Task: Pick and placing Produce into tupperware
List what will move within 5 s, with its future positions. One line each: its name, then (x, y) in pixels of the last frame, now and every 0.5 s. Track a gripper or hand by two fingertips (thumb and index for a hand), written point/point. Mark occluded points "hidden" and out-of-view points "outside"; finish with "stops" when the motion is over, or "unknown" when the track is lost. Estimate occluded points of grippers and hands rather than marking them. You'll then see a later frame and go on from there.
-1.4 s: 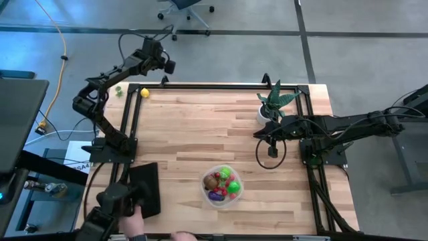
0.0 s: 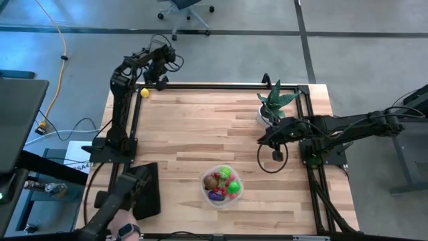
hand on the left: (131, 208)/(123, 204) (132, 209)/(124, 204) (132, 210)/(125, 204) (129, 199)/(120, 194) (133, 208)/(124, 202) (136, 214)/(127, 208) (137, 217)/(129, 212) (139, 221)/(130, 217) (141, 218)/(133, 216) (144, 211)/(135, 212) (139, 207)/(129, 208)
robot's left gripper: (145, 85)/(145, 85) (145, 85)/(145, 85) (149, 85)/(149, 85) (153, 74)/(153, 74) (154, 76)/(154, 76) (165, 88)/(165, 88) (172, 83)/(172, 83) (164, 88)/(164, 88) (171, 90)/(171, 90) (164, 83)/(164, 83) (169, 71)/(169, 71)
robot's right gripper: (257, 143)/(257, 142) (261, 143)/(261, 142) (261, 143)/(261, 142) (261, 143)/(261, 142) (261, 143)/(261, 142) (261, 143)/(261, 142) (261, 143)/(261, 142) (261, 141)/(261, 140) (261, 140)/(261, 139) (261, 139)/(261, 138) (261, 134)/(261, 133)

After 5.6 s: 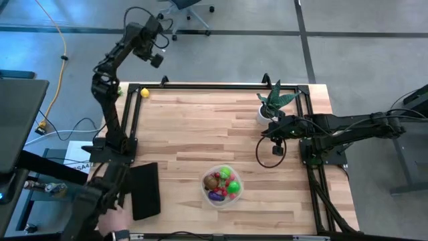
yellow toy lemon: (144, 92) (144, 92) (144, 92) (144, 92) (144, 93) (144, 93) (144, 95) (144, 97) (144, 100) stops
flat black pouch: (145, 191) (145, 191) (145, 191) (145, 191) (145, 192) (145, 192) (145, 196) (145, 200) (146, 201) (145, 197) (145, 197)
hand on the left: (119, 206)/(108, 206) (122, 206)/(114, 202) (130, 214)/(122, 210) (135, 219)/(127, 214) (136, 221)/(128, 216) (135, 222)/(128, 217) outside outside outside (140, 225)/(132, 220) (144, 226)/(133, 222)
robot's left gripper: (141, 57)/(141, 57) (141, 71)/(141, 71) (146, 77)/(146, 77) (147, 90)/(147, 90) (146, 90)/(146, 90) (143, 89)/(143, 89) (143, 91)/(143, 91) (152, 102)/(152, 102) stops

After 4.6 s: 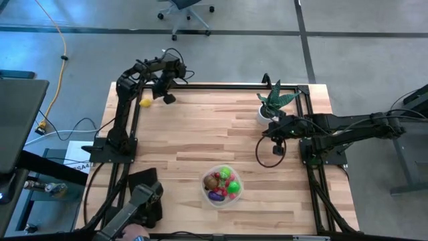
hand on the left: (140, 225)/(132, 220) (145, 227)/(133, 223) (148, 223)/(136, 223) (149, 214)/(138, 219) (144, 207)/(134, 210) (128, 205)/(120, 202) (119, 208)/(112, 204) (124, 216)/(117, 211) (130, 223)/(124, 217) (136, 217)/(127, 213) (141, 210)/(130, 210)
robot's left gripper: (153, 99)/(153, 99) (152, 99)/(152, 99) (152, 98)/(152, 98) (151, 97)/(151, 97) (153, 85)/(153, 85) (151, 68)/(151, 68) (140, 70)/(140, 70) (141, 78)/(141, 78) (150, 87)/(150, 87) stops
robot's right gripper: (262, 135)/(262, 134) (265, 129)/(266, 128) stops

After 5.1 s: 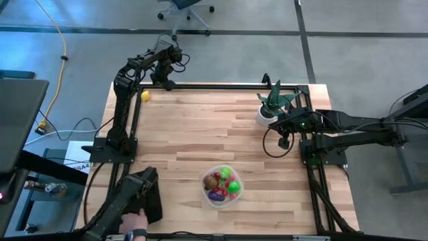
hand on the left: (142, 209)/(130, 209) (141, 210)/(131, 212) (140, 212)/(132, 215) (138, 213)/(132, 218) (138, 211)/(132, 217) (138, 208)/(133, 214) (138, 204)/(134, 211) (133, 200)/(132, 208) (131, 200)/(131, 209) (130, 201)/(130, 209) (136, 202)/(134, 210)
robot's left gripper: (154, 87)/(154, 87) (179, 87)/(179, 87) (186, 79)/(186, 79) (170, 84)/(170, 84) (169, 85)/(169, 85) (166, 83)/(166, 83) (169, 80)/(169, 80) (163, 74)/(163, 74) (152, 80)/(152, 80) (151, 82)/(151, 82) (154, 82)/(154, 82)

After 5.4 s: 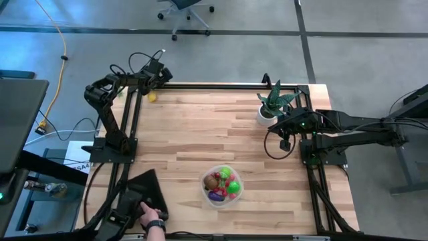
yellow toy lemon: (152, 97) (154, 97) (157, 97) (158, 97) (158, 97) (158, 98) (157, 99) (154, 102) (152, 108) (158, 116) (173, 121)
hand on the left: (142, 203)/(138, 211) (142, 207)/(137, 214) (141, 211)/(136, 218) (141, 215)/(135, 221) (142, 218)/(135, 224) (142, 221)/(136, 226) (143, 224)/(137, 229) (144, 226)/(137, 231) outside outside outside
robot's left gripper: (160, 83)/(160, 83) (164, 84)/(164, 84) (162, 83)/(162, 83) (163, 88)/(163, 88) (162, 90)/(162, 90) (158, 89)/(158, 89) (157, 90)/(157, 90) (159, 96)/(159, 96) (153, 100)/(153, 100) (156, 110)/(156, 110) (165, 111)/(165, 111)

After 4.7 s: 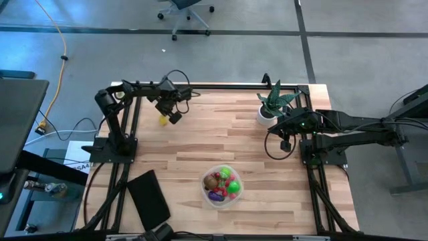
yellow toy lemon: (163, 120) (180, 123) (197, 124) (215, 127) (233, 131) (253, 137) (270, 146) (285, 159) (298, 169) (299, 171) (301, 174)
robot's left gripper: (160, 112)/(160, 112) (173, 103)/(173, 103) (201, 112)/(201, 112) (213, 117)/(213, 118) (231, 129)/(231, 130) (232, 132)/(232, 132) (227, 130)/(227, 130) (219, 114)/(219, 114) (208, 112)/(208, 112) (207, 119)/(207, 119) (206, 124)/(206, 124)

